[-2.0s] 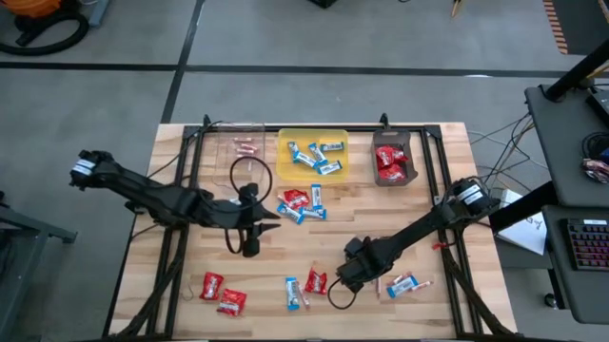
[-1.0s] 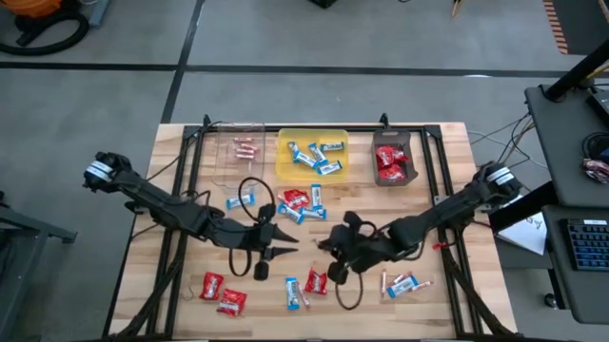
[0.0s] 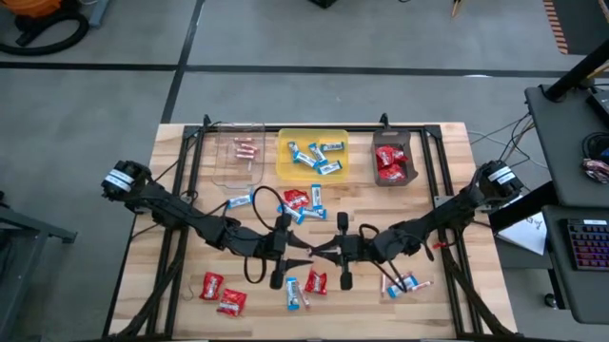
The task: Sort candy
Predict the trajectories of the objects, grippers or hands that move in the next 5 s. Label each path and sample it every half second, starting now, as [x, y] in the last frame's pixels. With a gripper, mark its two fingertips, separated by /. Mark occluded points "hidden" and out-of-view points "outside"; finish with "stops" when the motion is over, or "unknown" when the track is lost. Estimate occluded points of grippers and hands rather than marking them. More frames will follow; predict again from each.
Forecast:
pink candy roll: [315, 251] [312, 250] [273, 210] hidden hidden hidden hidden [241, 166] stops
robot's left gripper: [315, 250]/[314, 261] [312, 249]/[311, 252] [260, 187]/[261, 190] [229, 151]/[230, 154] [231, 149]/[231, 151] [234, 158]/[234, 160] [236, 163]/[236, 168] [250, 154]/[252, 159] [279, 185]/[279, 191] [285, 210]/[284, 217] [285, 211]/[285, 217]
robot's right gripper: [310, 252]/[310, 251] [311, 251]/[311, 247] [316, 242]/[318, 228] [314, 239]/[316, 226] [314, 237]/[317, 224] [315, 237]/[318, 225] [315, 238]/[318, 225] [319, 231]/[323, 222] [322, 226]/[325, 216] [311, 216]/[315, 206] [311, 219]/[315, 208]

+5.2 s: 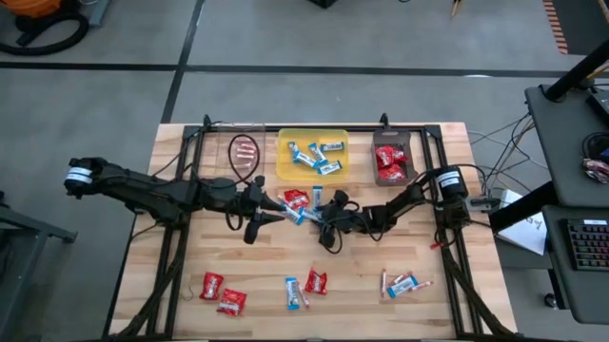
blue candy bar: [312, 215] [311, 216] [313, 220] [315, 203] [322, 148] [315, 151] [312, 155] stops
robot's left gripper: [286, 211]/[285, 218] [286, 211]/[285, 217] [286, 211]/[285, 217] [288, 208]/[287, 215] [290, 205]/[289, 212] [290, 206]/[289, 213] [289, 206]/[288, 213] [289, 206]/[288, 213] [286, 215]/[285, 222] [282, 229]/[281, 236] [286, 249]/[284, 256]
robot's right gripper: [312, 219]/[316, 208] [312, 221]/[315, 213] [312, 223]/[313, 218] [315, 206]/[317, 201] [323, 153]/[327, 150] [310, 151]/[314, 149] [307, 152]/[314, 148] [321, 160]/[324, 159] [335, 175]/[335, 175] [348, 229]/[348, 229] [335, 270]/[335, 270]

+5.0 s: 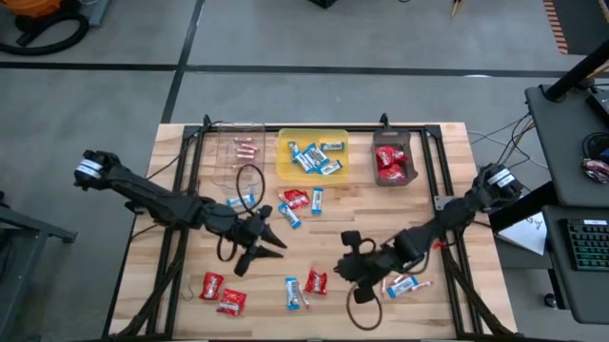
red candy packet: [316, 282] [316, 282] [316, 282] [316, 282] [316, 282] [319, 281] [321, 279] [336, 240] [351, 200] [374, 167] hidden
robot's left gripper: [286, 249]/[284, 256] [308, 263]/[308, 264] [312, 277]/[312, 277] [311, 283]/[311, 283] [312, 282]/[312, 282] [312, 282]/[312, 282] [307, 278]/[307, 278] [290, 276]/[290, 276] [283, 260]/[283, 260] stops
robot's right gripper: [335, 270]/[335, 270] [342, 274]/[342, 274] [337, 275]/[337, 275] [330, 284]/[330, 274] [321, 296]/[320, 275] [320, 291]/[320, 270] [320, 285]/[320, 274] [325, 274]/[325, 271] [346, 213]/[347, 211] [389, 165]/[391, 164] [402, 163]/[404, 162]

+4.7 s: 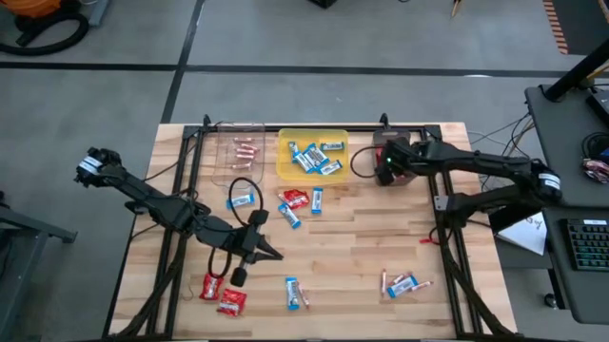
robot's left gripper: [282, 258]/[282, 258] [283, 255]/[283, 255] [284, 242]/[284, 242] [284, 224]/[284, 224] stops
robot's right gripper: [396, 163]/[398, 162] [404, 163]/[406, 162] [396, 168]/[404, 162] [381, 160]/[389, 156] [402, 158]/[402, 158] [404, 155]/[404, 155] [401, 154]/[402, 153] [403, 149]/[403, 149] [410, 156]/[410, 156] [406, 158]/[406, 158] [401, 147]/[401, 147]

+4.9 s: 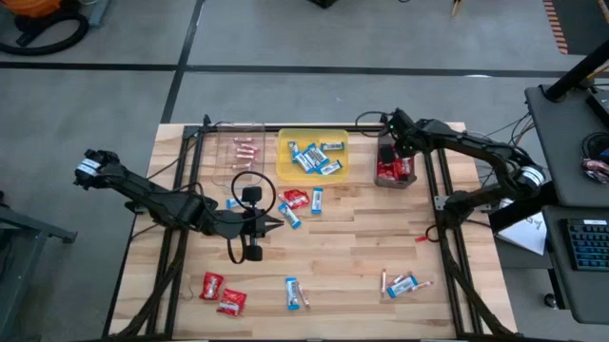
blue candy bar: [402, 286] [402, 286] [402, 286] [402, 286] [402, 286] hidden hidden hidden hidden hidden [373, 261]
robot's left gripper: [283, 222]/[283, 222] [283, 222]/[283, 222] [284, 222]/[284, 222] [285, 222]/[285, 222] [285, 219]/[285, 219] [286, 218]/[286, 218] [286, 218]/[286, 218] [286, 219]/[286, 219] [286, 219]/[286, 219] [286, 219]/[286, 219] [294, 230]/[294, 230]
robot's right gripper: [402, 150]/[402, 150] [378, 161]/[379, 161] [359, 210]/[359, 210] [379, 252]/[379, 252] [397, 273]/[397, 272] [402, 292]/[400, 283] [405, 291]/[403, 281] [405, 288]/[402, 279] [402, 283]/[401, 280] [400, 281]/[400, 280] [376, 264]/[376, 264]

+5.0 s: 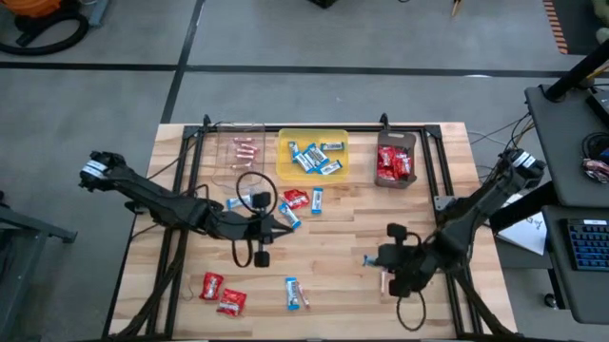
blue candy bar: [373, 261] [355, 269] [352, 270] [351, 269] [346, 265] [342, 260] [322, 228] [303, 212] stops
robot's left gripper: [294, 230]/[294, 230] [314, 258]/[313, 262] [333, 255]/[329, 271] [348, 259]/[342, 273] [353, 264]/[350, 273] [345, 265]/[345, 265] [324, 229]/[324, 230] [298, 207]/[298, 208] stops
robot's right gripper: [376, 264]/[376, 264] [354, 271]/[354, 271] [352, 270]/[352, 270] [352, 270]/[352, 270] [352, 271]/[352, 271] [350, 262]/[348, 258] [335, 226]/[335, 213] [326, 220]/[326, 206] [306, 219]/[307, 206] [299, 214]/[300, 210] [299, 213]/[299, 212]

